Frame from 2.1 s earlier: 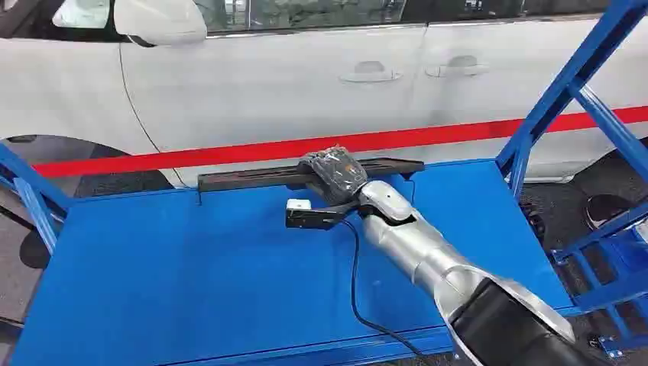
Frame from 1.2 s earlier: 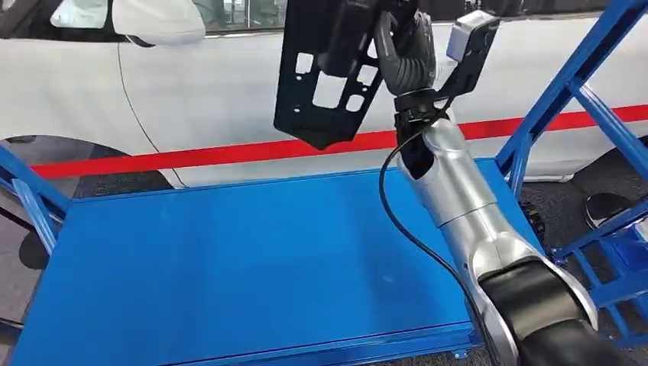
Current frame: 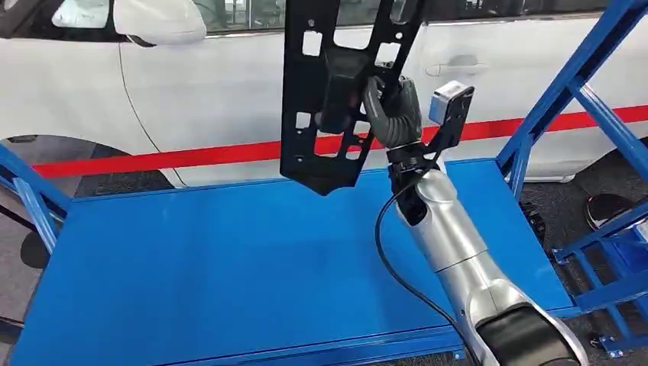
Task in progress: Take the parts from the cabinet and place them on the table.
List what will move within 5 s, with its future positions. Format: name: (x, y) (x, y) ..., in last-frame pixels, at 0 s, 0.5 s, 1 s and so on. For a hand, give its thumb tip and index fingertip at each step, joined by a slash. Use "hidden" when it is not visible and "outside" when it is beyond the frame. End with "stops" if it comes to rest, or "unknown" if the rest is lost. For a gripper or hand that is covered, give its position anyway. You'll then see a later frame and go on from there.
black license plate holder: (346, 69) (339, 53) (340, 55) (342, 58) (351, 53) (351, 54) (350, 61) (349, 69) (345, 83) (341, 98) (344, 114)
right robot hand: (371, 80)/(385, 69) (367, 64)/(381, 53) (368, 68)/(382, 56) (370, 69)/(384, 58) (382, 62)/(396, 51) (380, 59)/(395, 49) (378, 64)/(392, 54) (377, 72)/(390, 62) (369, 87)/(383, 78) (363, 106)/(378, 97) (362, 129)/(377, 119)

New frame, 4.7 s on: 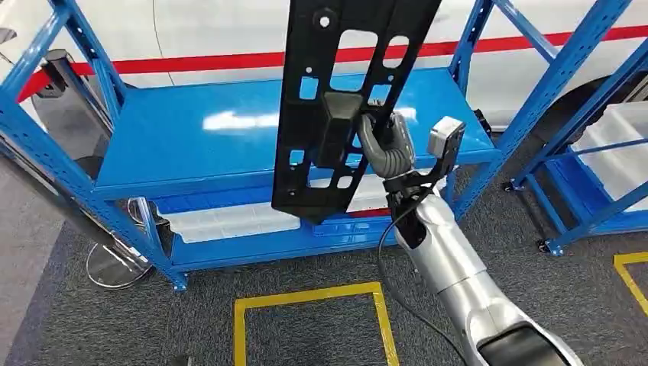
black license plate holder: (342, 107) (345, 119) (369, 103) (390, 109) (388, 121) (395, 107) (397, 106) (401, 107) (411, 96) (425, 90) (436, 88)
right robot hand: (363, 116)/(379, 106) (361, 138)/(377, 127) (384, 123)/(400, 114) (403, 135)/(418, 123) (402, 151)/(417, 141) (407, 139)/(422, 127) (408, 141)/(424, 127) (410, 140)/(426, 126) (417, 131)/(433, 118) (431, 125)/(450, 112) (441, 124)/(461, 112)

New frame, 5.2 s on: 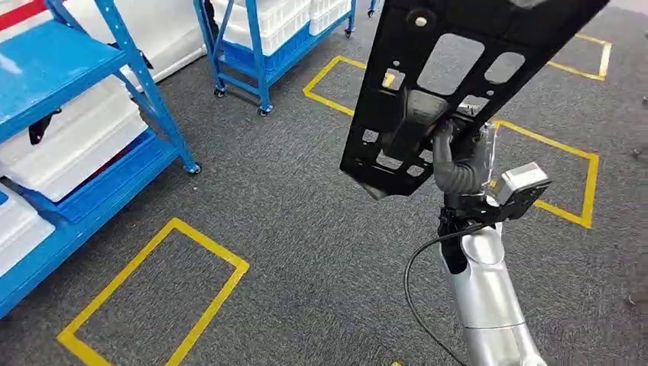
black license plate holder: (441, 87) (421, 91) (406, 128) (439, 117) (443, 121) (447, 128) (453, 131) (457, 125) (457, 122) stops
right robot hand: (446, 123)/(466, 111) (438, 126)/(453, 110) (402, 133)/(396, 113) (421, 120)/(416, 99) (424, 122)/(420, 101) (428, 129)/(424, 108) (431, 131)/(429, 111) (435, 124)/(432, 105) (435, 121)/(433, 102) stops

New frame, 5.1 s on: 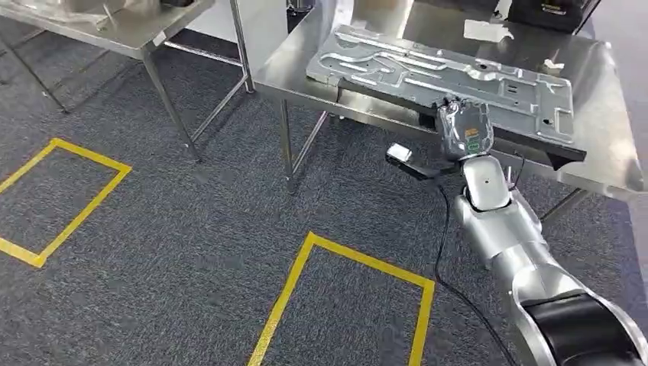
black license plate holder: (461, 119) (469, 121) (478, 120) (492, 140) (501, 145) (478, 156) (455, 168) (430, 178) (413, 164) (415, 120) (420, 122)
right robot hand: (439, 120)/(437, 101) (448, 122)/(446, 103) (458, 121)/(457, 103) (471, 139)/(470, 120) (480, 143)/(481, 123) (459, 155)/(459, 138) (438, 168)/(437, 152) (414, 180)/(412, 165) (402, 165)/(399, 150) (416, 119)/(414, 99) (423, 117)/(422, 98)

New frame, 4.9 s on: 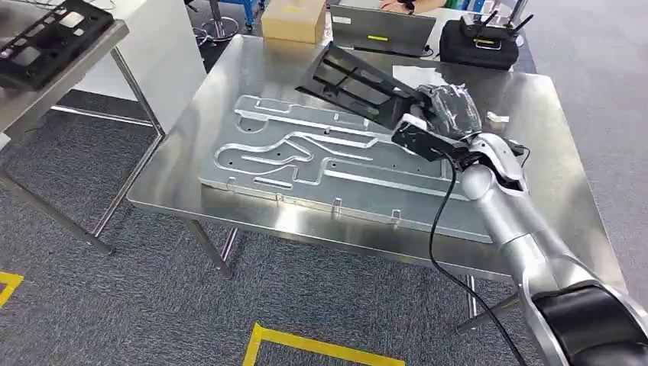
black license plate holder: (417, 117) (430, 139) (405, 177) (390, 184) (379, 188) (378, 189) (379, 191) (417, 186) (428, 180) stops
right robot hand: (421, 112)/(420, 92) (429, 139)/(429, 120) (390, 177)/(386, 164) (374, 188)/(369, 175) (364, 195)/(358, 182) (363, 196)/(357, 183) (364, 199)/(358, 185) (398, 189)/(394, 176) (409, 180)/(406, 167) stops

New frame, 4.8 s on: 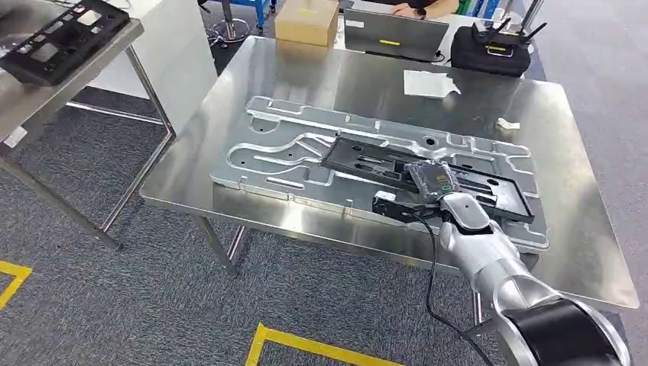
black license plate holder: (428, 179) (421, 176) (418, 175) (418, 175) (418, 175) (417, 168) (414, 157) (414, 142) (417, 123) (421, 104) (404, 85)
right robot hand: (409, 180)/(406, 166) (402, 184)/(406, 159) (417, 152)/(425, 108) (469, 99)/(474, 39) (494, 116)/(493, 45) (494, 151)/(491, 76) (496, 167)/(493, 93) (489, 189)/(486, 119) (470, 220)/(465, 160) (450, 251)/(445, 200) (439, 271)/(433, 225)

